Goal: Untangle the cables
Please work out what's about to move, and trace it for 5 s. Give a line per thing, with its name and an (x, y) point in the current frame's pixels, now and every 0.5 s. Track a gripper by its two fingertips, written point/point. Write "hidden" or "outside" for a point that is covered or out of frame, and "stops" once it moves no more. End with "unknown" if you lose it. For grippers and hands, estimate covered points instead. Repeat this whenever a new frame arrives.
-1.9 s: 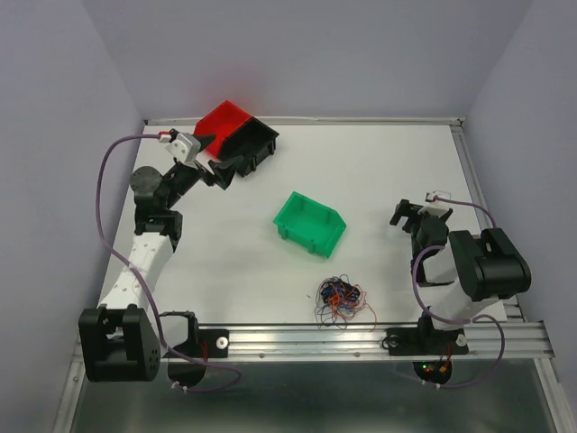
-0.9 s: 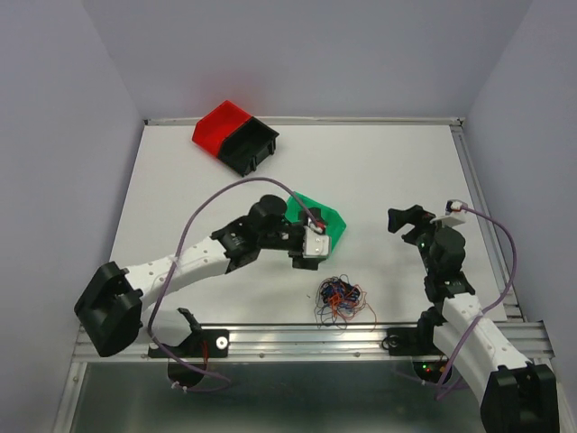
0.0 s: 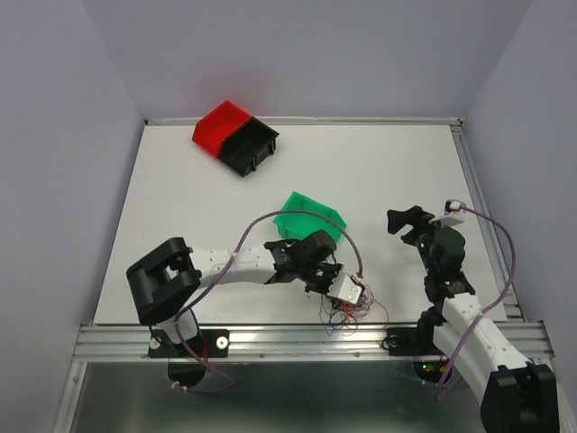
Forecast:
tangled bundle of coloured cables: (348, 303) (337, 261) (326, 287) (326, 287) (329, 263) (327, 253) (319, 231) (314, 219) (303, 210) (266, 178) (265, 188)
green plastic bin: (310, 224) (310, 224) (310, 224) (314, 200) (343, 181) (352, 178) stops
thin knotted black cable: (344, 301) (334, 260) (324, 284) (324, 284) (325, 261) (324, 250) (316, 229) (311, 216) (299, 206) (254, 173) (249, 180)
robot's left gripper: (336, 289)/(336, 289) (329, 249)/(329, 249) (322, 269)/(322, 269) (323, 268)/(323, 268) (323, 247)/(323, 247) (319, 236)/(319, 236) (310, 213)/(310, 213) (307, 202)/(307, 202) (297, 189)/(297, 189) (224, 144)/(224, 144) (194, 137)/(194, 137)
robot's right gripper: (387, 210)/(409, 218) (349, 228)/(369, 229) (330, 211)/(347, 206) (333, 207)/(335, 207) (363, 191)/(366, 191) (362, 190)/(378, 191) (345, 224)/(361, 216) (317, 250)/(331, 234) (318, 228)/(318, 228) (364, 208)/(364, 208) (410, 211)/(410, 211)

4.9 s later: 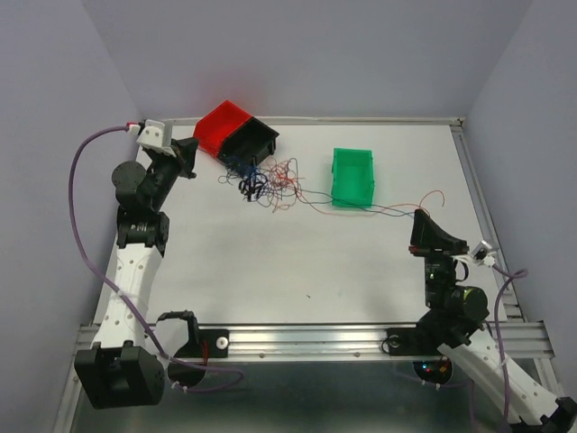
tangled bundle of coloured cables: (268, 184) (254, 202) (252, 218) (259, 224) (255, 216) (253, 219) (253, 223) (258, 231) (262, 234) (264, 234) (276, 236)
thin knotted black cable: (251, 178) (242, 190) (246, 203) (255, 205) (236, 186) (232, 186) (234, 187) (252, 191) (229, 179) (199, 172) (205, 168)
robot's left gripper: (196, 138)/(196, 138) (212, 145)/(212, 145) (244, 168)/(244, 168) (248, 177)/(248, 177) (160, 138)/(160, 138) (153, 137)/(153, 137) (212, 151)/(212, 151) (226, 166)/(226, 166) (176, 143)/(176, 143) (126, 143)/(126, 143) (121, 143)/(121, 143)
robot's right gripper: (415, 208)/(415, 208) (350, 234)/(362, 228) (304, 242)/(318, 225) (257, 232)/(257, 232) (304, 224)/(304, 224) (372, 218)/(372, 218) (309, 259)/(324, 240) (259, 237)/(271, 214) (266, 230)/(266, 230) (299, 232)/(299, 232) (364, 216)/(364, 216)

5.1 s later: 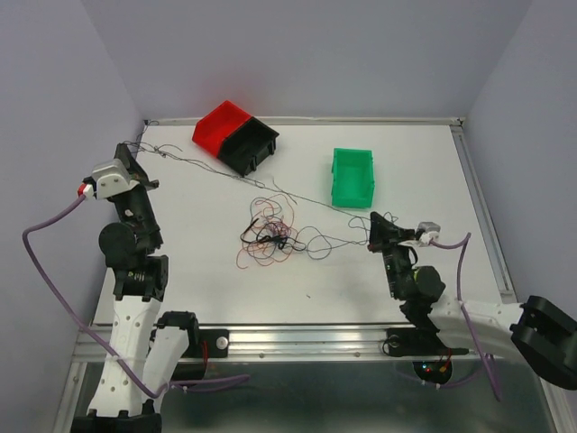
thin knotted black cable: (207, 167) (218, 178) (235, 187) (240, 192) (235, 191) (234, 192) (234, 192) (234, 192) (214, 172) (190, 165) (185, 160)
robot's left gripper: (121, 143)/(121, 143) (168, 142)/(168, 142) (206, 156)/(206, 156) (210, 164)/(210, 164) (199, 170)/(199, 170) (198, 170)/(198, 170) (199, 171)/(199, 171) (200, 171)/(200, 171) (146, 131)/(146, 131) (104, 139)/(104, 139) (110, 138)/(110, 138)
robot's right gripper: (373, 211)/(373, 211) (336, 230)/(355, 219) (289, 257)/(303, 231) (254, 234)/(267, 208) (258, 223)/(267, 209) (269, 250)/(278, 224) (262, 234)/(275, 207) (268, 211)/(269, 210) (295, 225)/(295, 225) (358, 222)/(358, 222) (398, 205)/(398, 205)

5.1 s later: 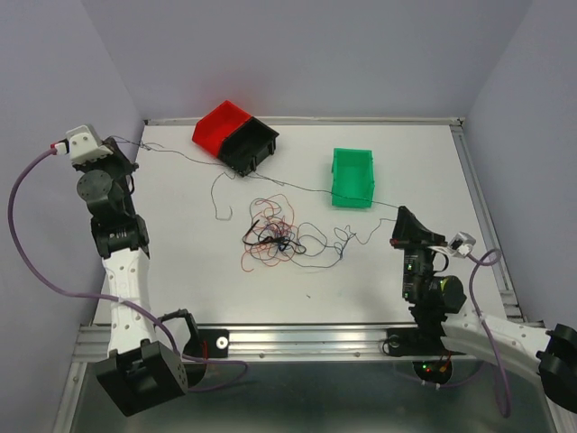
thin knotted black cable: (185, 160) (169, 171) (186, 184) (198, 191) (206, 194) (206, 190) (176, 175) (157, 151) (188, 120) (194, 83) (197, 68)
robot's left gripper: (109, 138)/(109, 138) (87, 142)/(87, 142) (128, 131)/(128, 131) (147, 135)/(147, 135) (158, 148)/(158, 148) (152, 145)/(152, 145) (122, 136)/(122, 136) (128, 129)/(128, 129) (146, 91)/(146, 91) (159, 38)/(159, 38) (165, 39)/(165, 39)
robot's right gripper: (401, 205)/(401, 205) (431, 212)/(431, 212) (349, 226)/(367, 220) (287, 248)/(302, 224) (252, 239)/(262, 213) (253, 220)/(253, 220) (348, 222)/(348, 222) (362, 223)/(362, 223) (332, 243)/(332, 243) (330, 243)/(330, 243) (325, 243)/(325, 243)

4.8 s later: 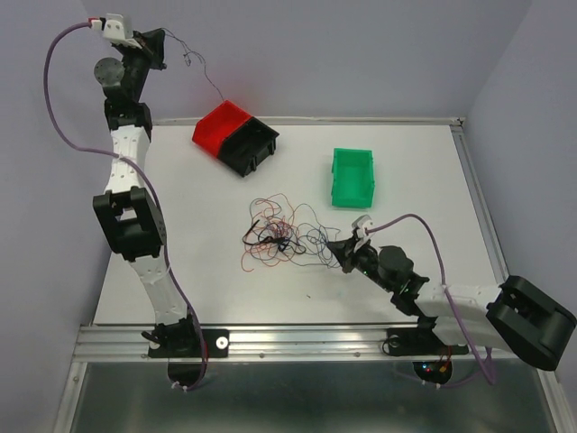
thin knotted black cable: (198, 64) (194, 76) (188, 67) (189, 66) (188, 72) (186, 70) (180, 65) (179, 66) (185, 78) (194, 101) (199, 112)
robot's left gripper: (160, 30)/(160, 30) (167, 49)/(167, 49) (158, 37)/(158, 37) (152, 25)/(152, 25) (161, 48)/(161, 48) (159, 47)/(159, 47) (148, 31)/(148, 31) (144, 27)/(144, 27) (151, 42)/(151, 42) (176, 92)/(176, 92) (192, 91)/(192, 91)

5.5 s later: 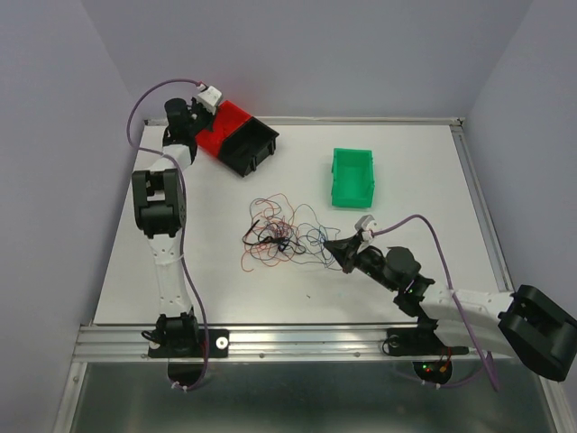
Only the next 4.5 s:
robot's left gripper: (218, 108)/(218, 108) (217, 133)/(217, 133) (230, 142)/(230, 142) (219, 116)/(229, 127) (238, 132)/(250, 150) (289, 217)/(288, 244) (302, 231)/(302, 242) (298, 212)/(298, 212) (247, 113)/(247, 113) (150, 28)/(150, 28)
robot's right gripper: (321, 244)/(321, 244) (320, 246)/(320, 246) (319, 250)/(319, 250) (318, 244)/(318, 244) (313, 236)/(313, 236) (308, 241)/(308, 241) (302, 239)/(302, 239) (294, 244)/(306, 229) (290, 246)/(304, 229) (289, 249)/(304, 233)

